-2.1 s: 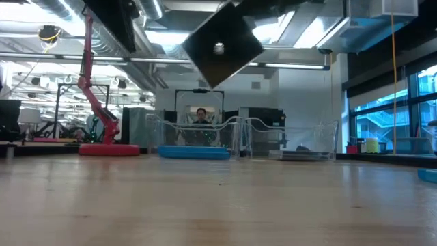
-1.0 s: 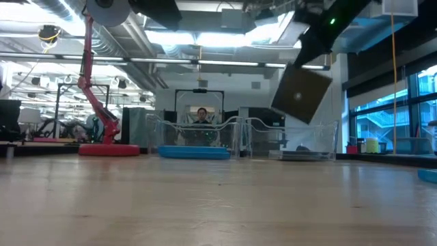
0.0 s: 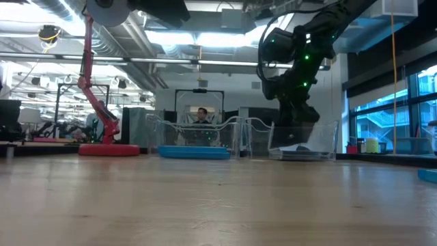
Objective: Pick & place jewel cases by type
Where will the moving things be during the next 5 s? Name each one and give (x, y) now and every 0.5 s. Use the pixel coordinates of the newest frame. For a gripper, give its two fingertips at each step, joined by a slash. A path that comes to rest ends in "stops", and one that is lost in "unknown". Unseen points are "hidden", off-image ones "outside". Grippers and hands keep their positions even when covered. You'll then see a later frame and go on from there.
black square CD jewel case: (292, 135) (292, 140) (292, 144) (292, 148) stops
robot's left gripper: (182, 27)/(188, 21) (182, 27)/(188, 21) (182, 27)/(188, 21) (183, 27)/(189, 21) (243, 26)/(247, 11) (323, 25)/outside (372, 46)/(397, 8) (371, 42)/(395, 4) (372, 44)/(396, 5) (366, 64)/(391, 27) (366, 66)/(391, 29)
robot's right gripper: (282, 125)/(281, 122) (284, 127)/(282, 123) (285, 128)/(281, 121) (278, 87)/(281, 84) (308, 77)/(312, 86) (395, 63)/(400, 78) outside outside outside outside outside

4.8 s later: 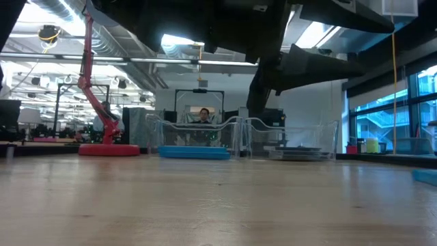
blue plastic disc case: (428, 177) (418, 183) (404, 187) (391, 188) (380, 190) stops
robot's left gripper: (366, 65)/(392, 28) (367, 81)/(393, 45) (285, 188)/(302, 179) (282, 192)/(305, 176) (279, 198)/(305, 174) (278, 199)/(316, 165) (297, 183)/(335, 145) (308, 171)/(342, 135) (308, 171)/(343, 134) (308, 171)/(343, 134) (302, 172)/(334, 140)
robot's right gripper: outside outside outside (394, 168)/(384, 172) (347, 189)/(329, 187) (332, 122)/(316, 136) outside/(392, 40) outside outside outside (424, 43)/(410, 100)

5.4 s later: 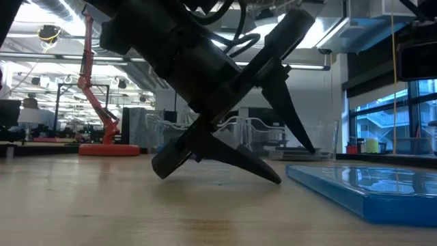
blue plastic disc case: (377, 189) (377, 189) (377, 189) (381, 189) (384, 190) (384, 190) (381, 182) (377, 170) (373, 158) (375, 148) (378, 141)
robot's left gripper: (281, 178)/(309, 153) (285, 196)/(309, 175) (299, 184)/(322, 162) (287, 193)/(324, 156) (289, 197)/(326, 158) (285, 199)/(322, 161) (283, 201)/(322, 164) (286, 201)/(325, 162) (313, 183)/(351, 137) (324, 171)/(342, 150) (332, 159)/(336, 155)

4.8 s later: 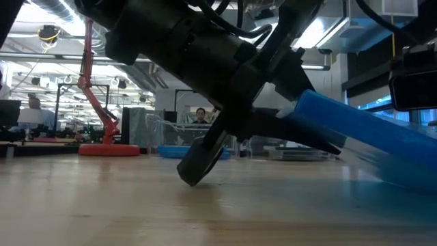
blue plastic disc case: (377, 141) (379, 141) (356, 58) hidden hidden hidden (209, 78) (201, 103) (194, 115) (193, 118) (193, 128)
robot's left gripper: (331, 161)/(336, 156) (343, 141)/(346, 138) (336, 51)/(337, 48) outside outside (209, 16)/(209, 15) (208, 72)/(208, 72) (196, 106)/(196, 105) (193, 112)/(193, 111) (192, 113)/(193, 111) (193, 120)/(198, 113)
robot's right gripper: outside (430, 141)/(436, 173) (387, 88)/(396, 113) (338, 66)/(346, 88) (314, 70)/(322, 83) (320, 57)/(321, 65) (329, 60)/(326, 70) stops

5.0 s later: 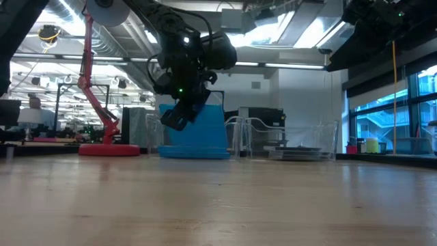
blue plastic disc case: (193, 127) (192, 134) (190, 141) (189, 146) stops
robot's left gripper: (193, 120)/(197, 113) (197, 123)/(203, 114) (190, 115)/(197, 107) (202, 101)/(215, 94) (272, 22)/(280, 4) outside outside outside outside (110, 18)/(95, 1) (107, 8)/outside
robot's right gripper: (330, 62)/(327, 71) (330, 62)/(327, 71) (330, 62)/(327, 71) (332, 60)/(327, 70) (337, 38)/(328, 54) outside/(365, 2) outside/(381, 0) outside outside/(352, 19) (376, 5)/(349, 30) (368, 27)/(344, 48)

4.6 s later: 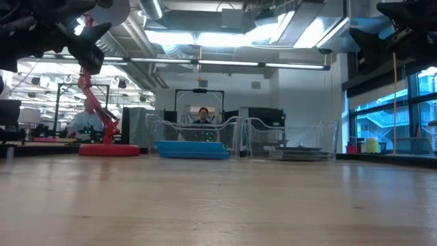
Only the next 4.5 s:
robot's left gripper: (110, 24)/(96, 6) outside outside (115, 30)/(104, 18) stops
robot's right gripper: (376, 7)/(348, 32) (374, 22)/(348, 44) (375, 30)/(349, 51) (344, 61)/(334, 74) (342, 64)/(333, 75) (342, 64)/(333, 75) (343, 64)/(334, 75) (346, 62)/(335, 73) stops

